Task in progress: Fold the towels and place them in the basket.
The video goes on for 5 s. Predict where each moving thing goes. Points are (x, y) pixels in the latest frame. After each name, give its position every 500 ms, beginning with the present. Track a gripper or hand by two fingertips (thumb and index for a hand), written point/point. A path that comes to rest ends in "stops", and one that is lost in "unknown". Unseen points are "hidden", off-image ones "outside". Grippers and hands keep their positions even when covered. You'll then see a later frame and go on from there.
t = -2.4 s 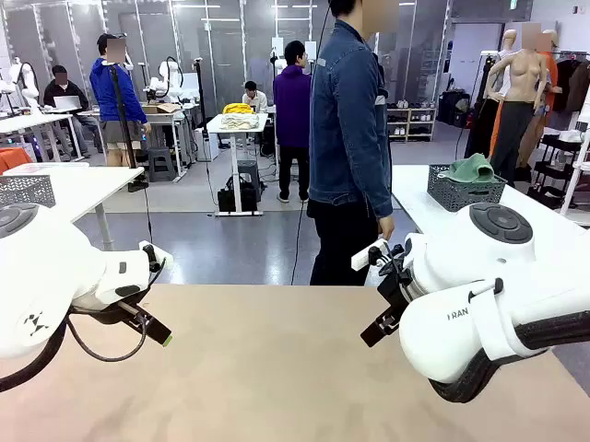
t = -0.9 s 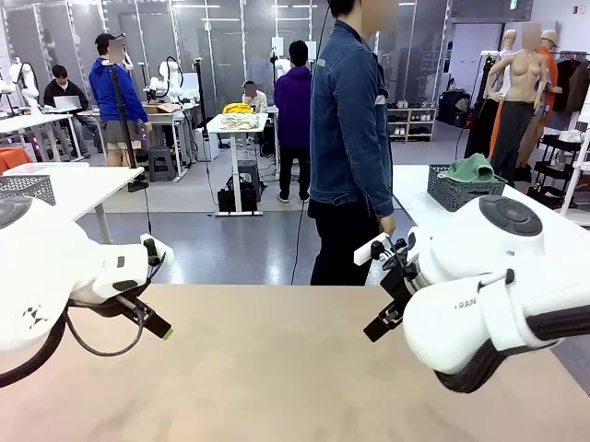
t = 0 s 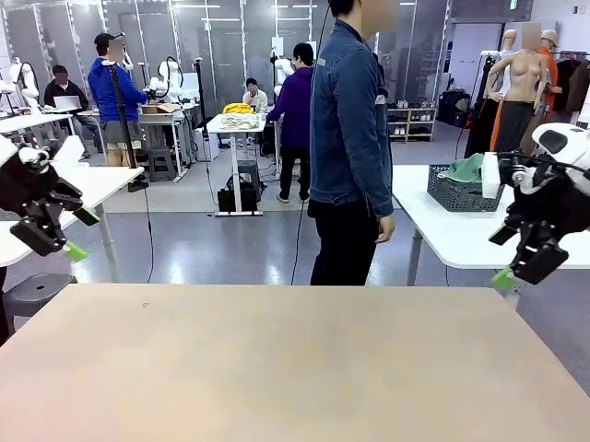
dark gray plastic basket: (466, 189) (466, 189) (466, 189) (466, 189) (466, 189) (466, 189) (466, 189) (466, 189) (461, 187) (449, 181) (438, 176)
green towel: (469, 171) (469, 171) (469, 171) (469, 171) (469, 171) (469, 171) (469, 171) (469, 171) (465, 169) (454, 163) (443, 157)
hand on the left: (388, 238)/(376, 242) (388, 238)/(376, 243) (388, 238)/(376, 244) (390, 243)/(378, 248) (393, 250)/(380, 255) (396, 257)/(383, 262) (412, 241)/(401, 248) (437, 210)/(429, 221) (451, 187)/(446, 200) (449, 176)/(445, 191) (447, 166)/(444, 181)
robot's left gripper: (84, 257)/(96, 224) (76, 263)/(91, 232) (76, 260)/(91, 229) (63, 232)/(81, 203) (17, 162)/(40, 141) (1, 152)/(26, 134) outside/(25, 136) outside/(23, 136) outside/(23, 136) outside/(23, 137) outside/(15, 133)
robot's right gripper: (493, 244)/(494, 282) (498, 255)/(507, 293) (499, 253)/(507, 291) (521, 221)/(537, 258) (559, 156)/(586, 190) (588, 146)/outside outside (588, 144)/outside outside outside outside

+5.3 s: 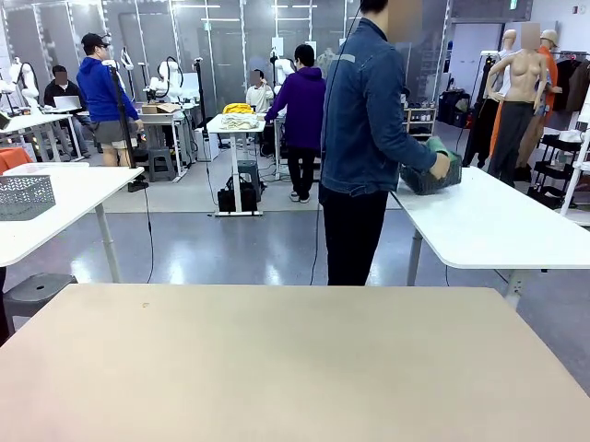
dark gray plastic basket: (431, 172) (463, 122) (468, 110) (455, 144) (457, 186) (509, 213) (548, 221) (554, 222) stops
light blue towel: hidden (441, 144) (419, 168) (415, 172) stops
gray-blue towel: hidden (437, 149) (427, 173) stops
green towel: (436, 154) (427, 163) (442, 172) stops
hand on the left: (446, 159)/(443, 175) (464, 118)/(471, 122) (470, 106)/(480, 106) (455, 135)/(466, 143) (420, 187)/(423, 197) (358, 233)/(353, 243) (346, 246)/(340, 255) (363, 250)/(356, 260) (386, 257)/(374, 264) (395, 251)/(381, 256) (388, 236)/(376, 241)
hand on the right: outside (432, 109)/(440, 107) (436, 103)/(442, 99) (434, 126)/(444, 124) (440, 180)/(448, 184) (467, 191)/(481, 190) (495, 200)/(517, 197) (470, 202)/(486, 202) (426, 191)/(436, 193) (408, 180)/(417, 180) (402, 174)/(410, 170)

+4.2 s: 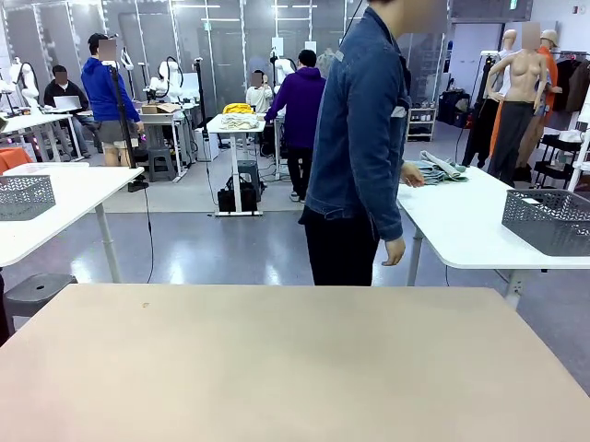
light blue towel: (415, 173) (415, 173) (415, 170) (414, 159) (404, 165) (399, 168) (383, 195) (307, 245) (275, 225) (259, 292) (257, 367)
hand on the left: (398, 260)/(383, 264) (392, 245)/(379, 250) (391, 223)/(380, 229) (409, 172)/(405, 182) (413, 140)/(413, 149) (410, 160)/(411, 171) (380, 179)/(374, 189) (273, 214)/(271, 226) (215, 164)/(212, 178) (198, 216)/(194, 233) (206, 283)/(198, 301)
hand on the right: (411, 183)/(421, 185) (406, 178)/(414, 176) (402, 167)/(409, 163) (406, 138)/(413, 133) (404, 128)/(410, 122) (402, 134)/(411, 130) (403, 157)/(410, 160) (356, 201)/(355, 213) (341, 178)/(340, 190) (331, 239)/(333, 251) (333, 299)/(338, 312)

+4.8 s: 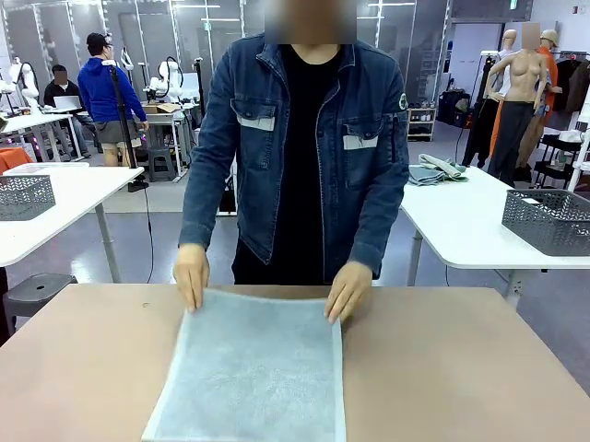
hand on the left: (204, 288)/(198, 308) (209, 276)/(199, 291) (213, 266)/(204, 277) (236, 268)/(232, 276) (289, 270)/(282, 277) (340, 254)/(332, 261) (384, 245)/(371, 251) (393, 255)/(379, 261) outside outside outside
hand on the right: (327, 308)/(331, 321) (342, 284)/(349, 299) (351, 259)/(358, 271) (350, 241)/(353, 248) (360, 226)/(361, 235) (384, 201)/(384, 207) (389, 185)/(393, 188) (394, 175)/(399, 177) (405, 170)/(412, 171) outside outside
robot's left gripper: outside/(8, 130) outside/(8, 130) outside/(8, 130) outside/(10, 130) (47, 169)/(78, 166) (105, 242)/(122, 227) (93, 266)/(111, 249) (95, 267)/(112, 249) (125, 287)/(144, 268) (148, 345)/(169, 320) (141, 393)/(165, 357)
robot's right gripper: outside outside outside outside (510, 164)/(535, 171) (447, 230)/(448, 251) (443, 259)/(445, 283) (442, 258)/(445, 283) (417, 280)/(421, 306) (381, 330)/(383, 365) (371, 371)/(373, 413)

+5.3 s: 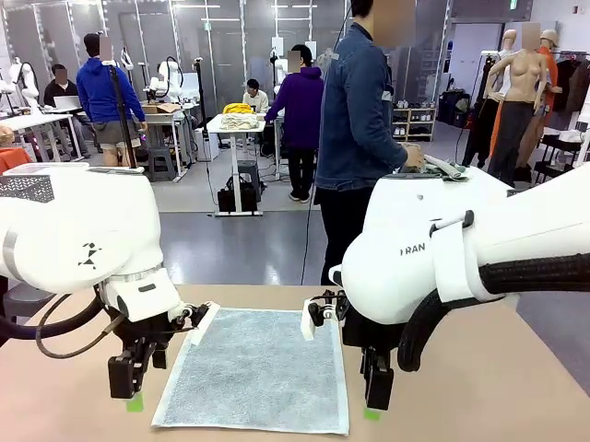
gray-blue towel: (420, 175) (423, 171) (427, 175) (426, 188) (424, 189) (455, 165) (475, 157) (442, 199) (432, 198) stops
hand on the left: (422, 157)/(421, 167) (430, 161)/(430, 170) (440, 163)/(439, 171) (445, 160)/(443, 170) (446, 159)/(440, 170) (479, 128)/(478, 138) (485, 125)/(487, 134) (432, 190)/(429, 201) (440, 180)/(438, 190) (444, 185)/(442, 195) (447, 190)/(446, 201)
hand on the right: (411, 149)/(419, 148) (416, 148)/(424, 146) (422, 153)/(431, 150) (421, 159)/(431, 159) outside outside (448, 112)/(456, 105) outside outside outside outside
robot's left gripper: (136, 409)/(162, 369) (134, 409)/(160, 370) (135, 409)/(160, 369) (132, 417)/(154, 373) (136, 423)/(156, 378) (143, 434)/(163, 389) (148, 439)/(167, 394) outside/(169, 399) outside/(170, 406) (157, 439)/(170, 409) (161, 434)/(171, 411)
robot's right gripper: (366, 379)/(367, 423) (366, 379)/(367, 423) (364, 384)/(367, 429) (347, 391)/(351, 439) (345, 397)/outside (347, 405)/outside (346, 412)/outside (345, 417)/outside (344, 424)/outside (340, 419)/outside (340, 421)/outside

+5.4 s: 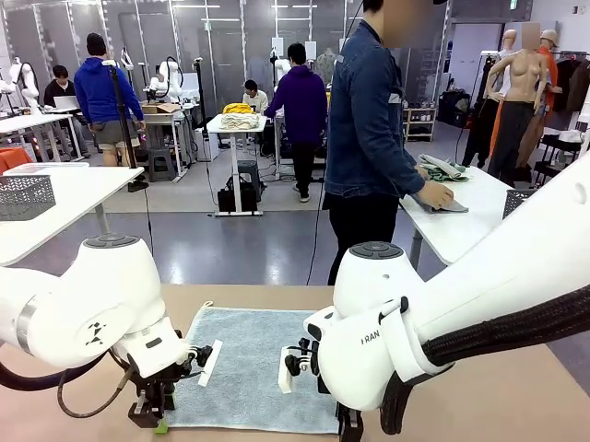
light blue towel: (259, 368) (259, 369) (259, 369) (259, 369) (259, 369) (261, 361) (262, 350) (259, 343) stops
gray-blue towel: (435, 199) (437, 193) (439, 187) (441, 199) (442, 202) (442, 202) hidden hidden hidden hidden (478, 234)
hand on the left: (450, 194)/(450, 205) (417, 219)/(413, 229) (383, 244)/(376, 253) (378, 247)/(370, 256) (360, 250)/(353, 260) outside (445, 198)/(442, 208) (446, 193)/(448, 204) outside outside (483, 227)/(485, 237)
hand on the right: (421, 176)/(428, 175) (433, 170)/(440, 170) (444, 164)/(453, 166) (449, 190)/(461, 192) (450, 200)/(464, 202) (435, 197)/(443, 201) outside outside outside outside outside
robot's left gripper: (161, 433)/(170, 412) (165, 423)/(166, 420) (163, 422)/(165, 418) (162, 423)/(163, 420) (164, 421)/(166, 418) (180, 378)/(181, 375) (180, 348)/(181, 345) (170, 339)/(171, 337) (170, 340)/(171, 338) (172, 330)/(173, 328) (180, 314)/(181, 312)
robot's right gripper: (340, 423)/outside (340, 430)/outside (340, 432)/(340, 439) (341, 434)/(341, 437) (340, 431)/(340, 435) (331, 397)/(331, 400) (327, 364)/(327, 367) (335, 351)/(335, 354) (336, 349)/(336, 352) (341, 336)/(342, 338) (340, 323)/(341, 325)

